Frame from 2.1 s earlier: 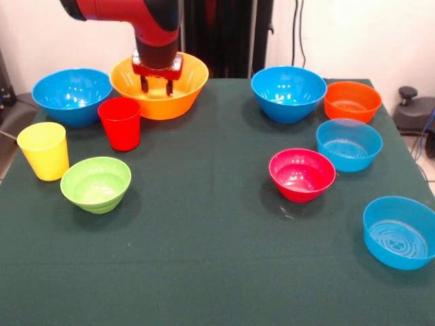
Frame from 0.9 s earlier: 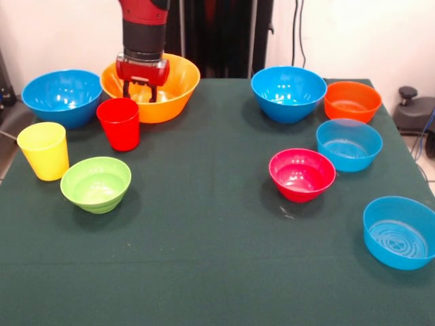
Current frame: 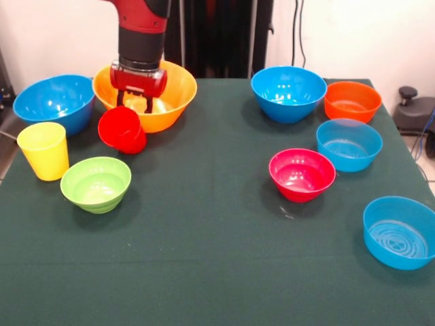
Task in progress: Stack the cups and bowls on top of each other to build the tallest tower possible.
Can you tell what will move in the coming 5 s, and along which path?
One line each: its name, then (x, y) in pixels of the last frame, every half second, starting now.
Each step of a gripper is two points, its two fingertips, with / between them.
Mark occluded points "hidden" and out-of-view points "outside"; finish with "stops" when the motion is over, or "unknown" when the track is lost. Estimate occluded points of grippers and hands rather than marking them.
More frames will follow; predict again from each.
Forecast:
large yellow-orange bowl: (145, 96) (146, 115) (148, 141) (147, 159) stops
glossy blue bowl: (54, 105) (54, 115) (55, 115) stops
red cup: (122, 130) (122, 167) (115, 202) (116, 223) stops
green bowl: (96, 185) (90, 192) (63, 221) (54, 230) stops
yellow cup: (45, 151) (43, 151) (43, 151) (43, 151) (43, 151) (38, 152) (19, 156) (22, 167) (24, 176) (24, 182) (23, 196)
robot gripper: (120, 111)/(148, 115) (120, 129)/(148, 136) (120, 156)/(144, 168) (119, 173)/(140, 193) (100, 179)/(119, 200) (31, 139)/(46, 156) (4, 135)/(17, 148) (24, 140)/(50, 155) (30, 147)/(57, 159) (22, 140)/(50, 151) (12, 123)/(40, 134)

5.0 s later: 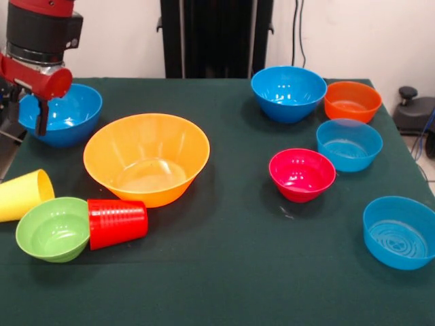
robot gripper: (12, 123)/(40, 134) (13, 123)/(42, 135) (19, 124)/(47, 137) (29, 125)/(58, 139) (15, 129)/(43, 143) (0, 138)/(18, 153) (0, 149)/(8, 165) (1, 160)/(14, 175) (12, 170)/(47, 185) (32, 175)/(68, 190) (23, 171)/(58, 186)

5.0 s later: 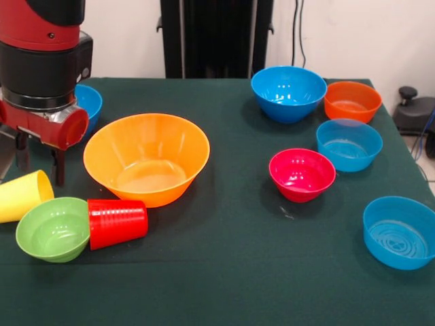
robot gripper: (23, 171)/(58, 186) (26, 165)/(59, 180) (35, 162)/(67, 177) (35, 160)/(67, 174) (31, 156)/(63, 170) (7, 140)/(37, 154) (0, 128)/(13, 141) (0, 121)/(2, 132) (0, 115)/(0, 126) (0, 111)/(0, 122) (0, 117)/(0, 130)

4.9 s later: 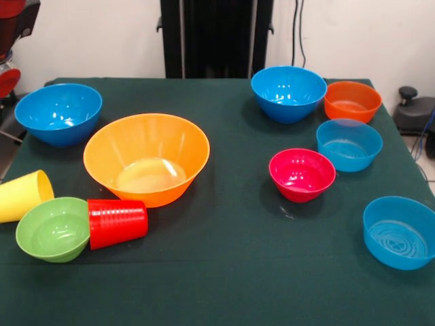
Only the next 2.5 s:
robot gripper: (0, 113)/(0, 125) (0, 134)/(0, 149) (0, 151)/(22, 167) (2, 158)/(33, 174) (0, 159)/(26, 176) (0, 158)/(23, 174)

